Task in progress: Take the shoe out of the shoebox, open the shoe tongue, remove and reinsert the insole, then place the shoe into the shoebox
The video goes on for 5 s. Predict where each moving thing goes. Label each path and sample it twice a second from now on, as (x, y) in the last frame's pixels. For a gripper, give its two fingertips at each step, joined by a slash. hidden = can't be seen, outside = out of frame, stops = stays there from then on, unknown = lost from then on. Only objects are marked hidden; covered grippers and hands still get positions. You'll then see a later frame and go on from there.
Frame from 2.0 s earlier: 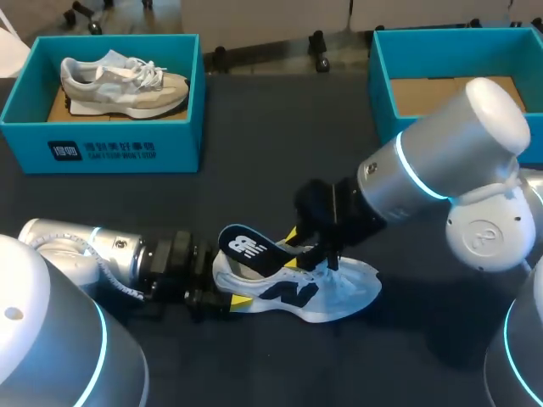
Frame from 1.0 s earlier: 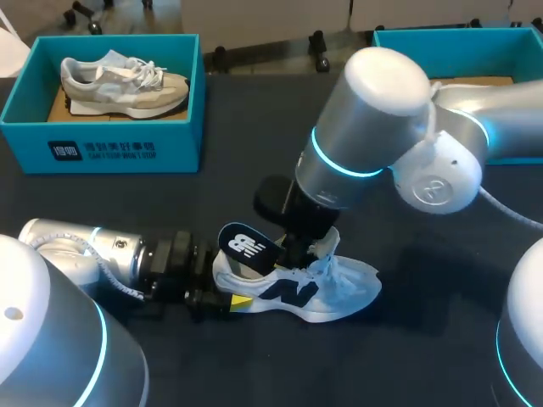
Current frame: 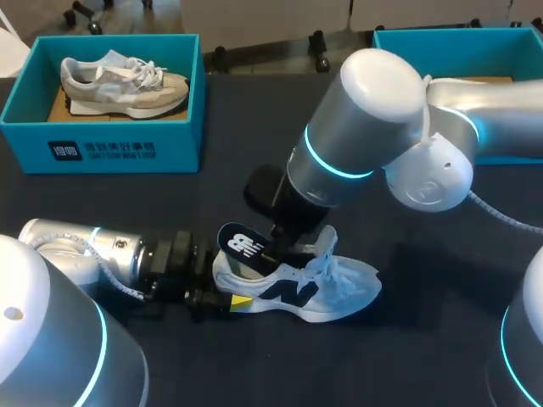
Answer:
robot's right gripper: (268, 257)/(275, 239) (268, 248)/(272, 231) (265, 243)/(267, 230) (264, 235)/(264, 235) (260, 237)/(261, 227) (263, 241)/(261, 230) (259, 247)/(257, 238) (256, 251)/(253, 245) (263, 245)/(260, 239) (259, 247)/(254, 242) (257, 253)/(255, 251)

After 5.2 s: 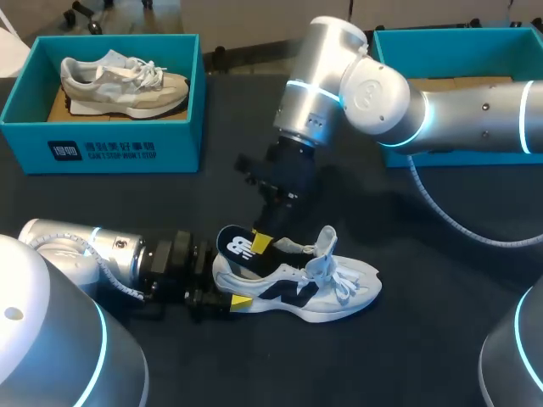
black insole: (285, 268) (275, 266) (271, 264) (269, 263) (269, 263) (269, 263) (269, 263) (266, 262) (252, 252) (241, 242) (237, 203)
robot's right gripper: (256, 253)/(256, 253) (245, 252)/(245, 251) (235, 254)/(232, 251) (247, 251)/(242, 246) (257, 252)/(252, 247) (257, 258)/(252, 253) (257, 263)/(252, 258) (252, 261)/(251, 260) (237, 249)/(236, 248) (226, 239)/(226, 239) (222, 187)/(222, 187)

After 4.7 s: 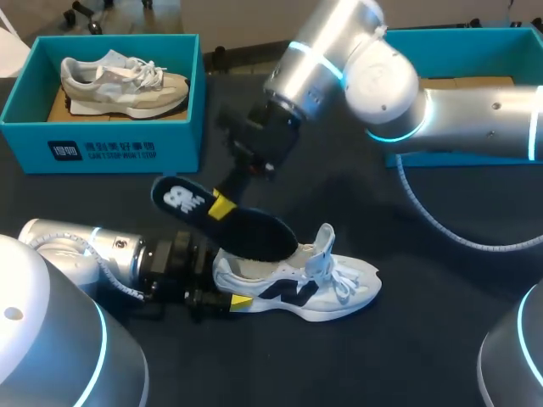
black insole: (227, 221) (243, 191) (259, 160) (288, 131) (321, 116) (343, 112) (363, 107) (380, 101) (397, 107) (401, 113) (402, 116)
robot's right gripper: (213, 219)/(213, 218) (231, 166)/(230, 165) (238, 165)/(237, 164) (281, 122)/(281, 121) (310, 116)/(310, 116) (344, 96)/(343, 96) (353, 103)/(353, 103) (379, 80)/(378, 80) (395, 88)/(395, 88) (398, 97)/(398, 96) (399, 100)/(399, 99)

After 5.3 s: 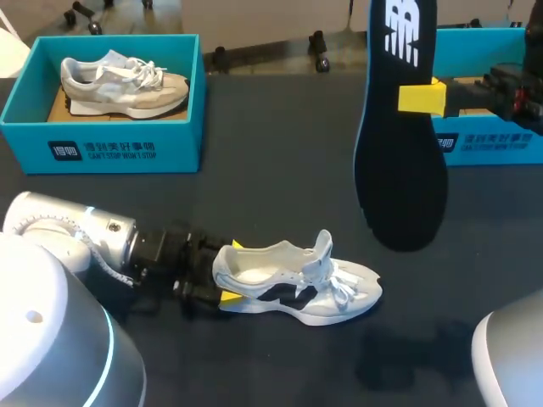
robot's left gripper: (248, 258)/(241, 296) (224, 260)/(212, 297) (220, 254)/(205, 290) (226, 248)/(211, 287) (222, 248)/(210, 288) (227, 251)/(216, 291) (239, 237)/(227, 277) (255, 221)/(243, 263) (278, 217)/(270, 257) (286, 242)/(282, 263) (284, 258)/(284, 260)

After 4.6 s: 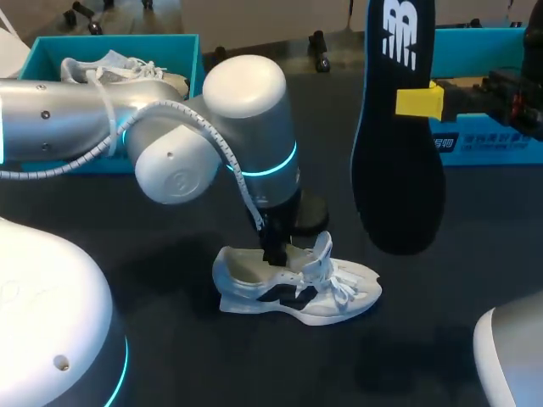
white sneaker with black logo: (297, 284) (297, 284) (294, 280) (283, 279) (267, 289) (269, 295) (275, 299) (282, 301) stops
robot's left gripper: (285, 246)/(282, 265) (284, 259)/(283, 261) (284, 254)/(282, 256) (280, 245)/(278, 247) (275, 257)/(272, 258) (281, 270)/(278, 270) (288, 272)/(285, 272) (297, 279)/(294, 279) (327, 268)/(304, 270) (349, 205)/(303, 224) (334, 155)/(297, 190)

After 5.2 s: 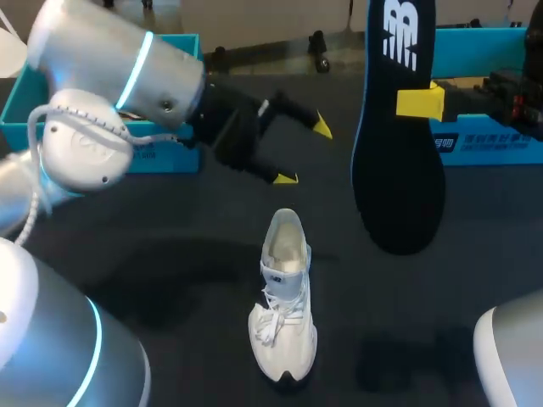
black insole: (400, 121) (400, 121) (400, 121) (410, 124) (403, 111) (402, 100) (409, 97) (401, 102) (370, 104) (345, 108) (327, 110)
robot's left gripper: (329, 137)/(298, 178) (318, 113)/(303, 158) (308, 97)/(304, 142) (303, 101)/(304, 144) (302, 101)/(303, 144) (302, 101)/(303, 144) (302, 101)/(303, 144) (302, 101)/(303, 144) (302, 101)/(303, 144) (303, 101)/(303, 144) (308, 101)/(307, 142)
robot's right gripper: (397, 104)/(397, 104) (397, 104)/(397, 104) (397, 104)/(397, 104) (406, 102)/(406, 102) (398, 86)/(398, 87) (391, 77)/(390, 77) (403, 69)/(402, 69) (395, 80)/(395, 81) (356, 78)/(356, 79) (345, 79)/(345, 80) (314, 87)/(314, 88)

